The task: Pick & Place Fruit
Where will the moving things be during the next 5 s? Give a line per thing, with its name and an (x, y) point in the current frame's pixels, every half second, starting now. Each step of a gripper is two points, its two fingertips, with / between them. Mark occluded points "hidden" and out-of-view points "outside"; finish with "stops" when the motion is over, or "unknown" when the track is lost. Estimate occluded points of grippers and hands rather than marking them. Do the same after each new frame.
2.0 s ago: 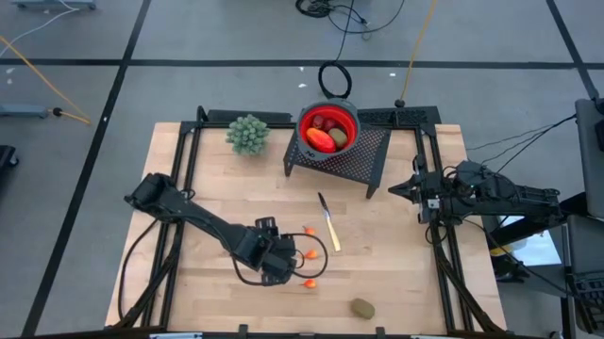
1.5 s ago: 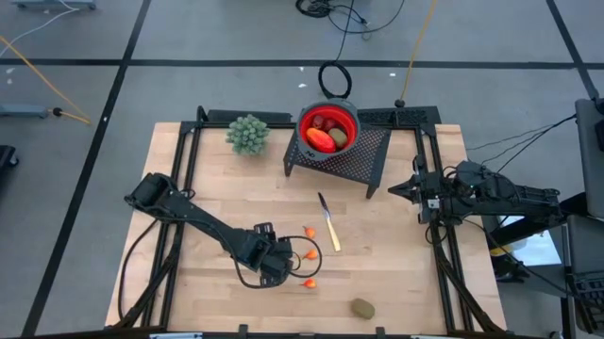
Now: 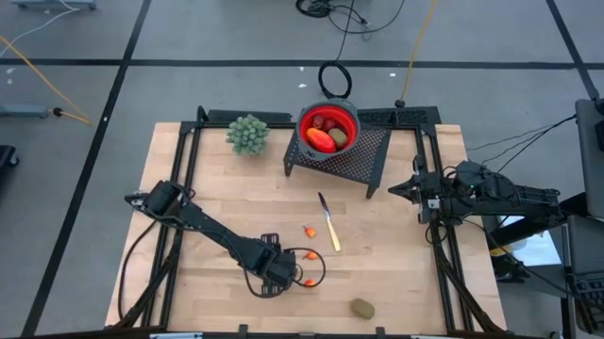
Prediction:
orange tangerine: hidden hidden hidden (320, 240) (302, 251) (283, 262) (291, 240) (311, 212) (329, 193) (331, 154) (332, 122)
robot's left gripper: (281, 257)/(281, 273) (283, 257)/(284, 266) (306, 237)/(307, 248) (333, 235)/(331, 248) (323, 244)/(314, 260) (291, 260)/(278, 276) (302, 234)/(292, 251) (313, 208)/(304, 221) (338, 189)/(339, 199) (333, 148)/(337, 158) (333, 115)/(337, 126)

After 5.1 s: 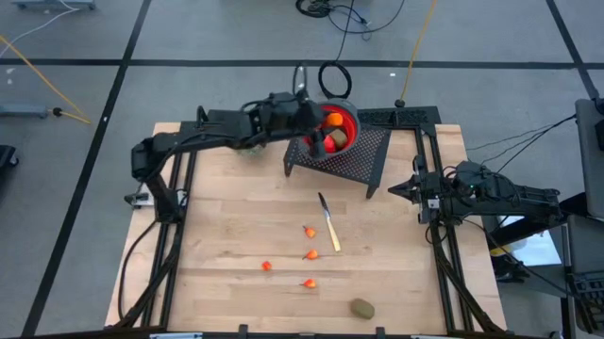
orange tangerine: (334, 120) (337, 120) (324, 123) (314, 125) (312, 127) (308, 132) stops
robot's left gripper: (336, 113)/(339, 124) (337, 114)/(339, 124) (313, 117)/(315, 127) (312, 121)/(315, 130) (311, 124)/(314, 134) (307, 119)/(312, 133) (303, 160)/(308, 175) (295, 198)/(303, 212) (279, 229)/(289, 240) (260, 247)/(272, 255) (261, 263)/(273, 268)

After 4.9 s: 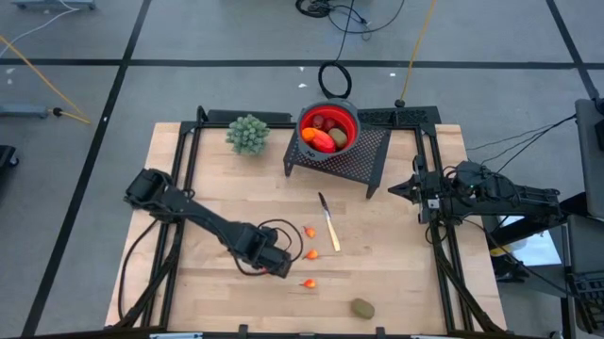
small red-yellow fruit: (266, 266) hidden hidden hidden hidden hidden hidden (306, 278) (303, 278) (309, 254) (313, 235)
robot's left gripper: (262, 262)/(274, 267) (259, 265)/(273, 269) (259, 266)/(272, 269) (260, 263)/(273, 267) (263, 264)/(270, 267) (277, 252)/(283, 257) (312, 251)/(313, 260) (315, 268)/(311, 280) (308, 279)/(302, 292) (317, 248)/(312, 257) (318, 232)/(313, 239)

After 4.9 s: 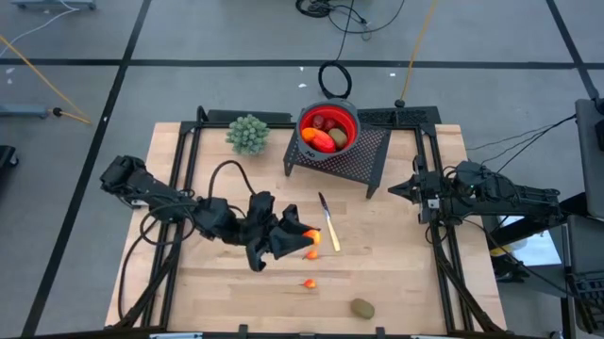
small red-yellow fruit: (311, 236) (320, 226) (327, 191) (323, 148) (319, 117) (328, 108) (334, 116) (330, 122) (328, 124) stops
robot's left gripper: (318, 234)/(313, 240) (327, 225)/(326, 231) (332, 191)/(335, 194) (324, 142)/(327, 146) (317, 107)/(321, 113) (328, 104)/(331, 109) (337, 113)/(340, 119) (328, 119)/(331, 125) (327, 123)/(330, 129) (327, 123)/(330, 129) (324, 115)/(330, 126)

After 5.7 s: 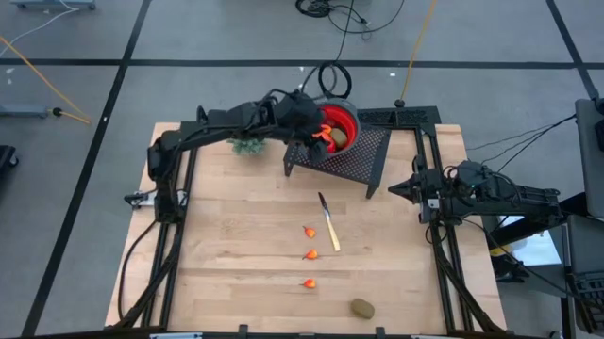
robot's left gripper: (322, 130)/(330, 142) (331, 158)/(335, 165) (337, 184)/(338, 185) (334, 195)/(334, 195) (304, 198)/(305, 199) (276, 202)/(276, 203) (254, 204)/(254, 204) (242, 203)/(242, 203) (234, 203)/(234, 204) stops
robot's right gripper: (388, 190)/(388, 189) (389, 195)/(389, 195) (380, 203)/(380, 202) (364, 209)/(364, 209) (349, 210)/(349, 209) (331, 212)/(331, 212) (312, 219)/(312, 219) (299, 228)/(299, 227) (299, 233)/(299, 232) (301, 239)/(301, 236) (306, 239)/(307, 227)

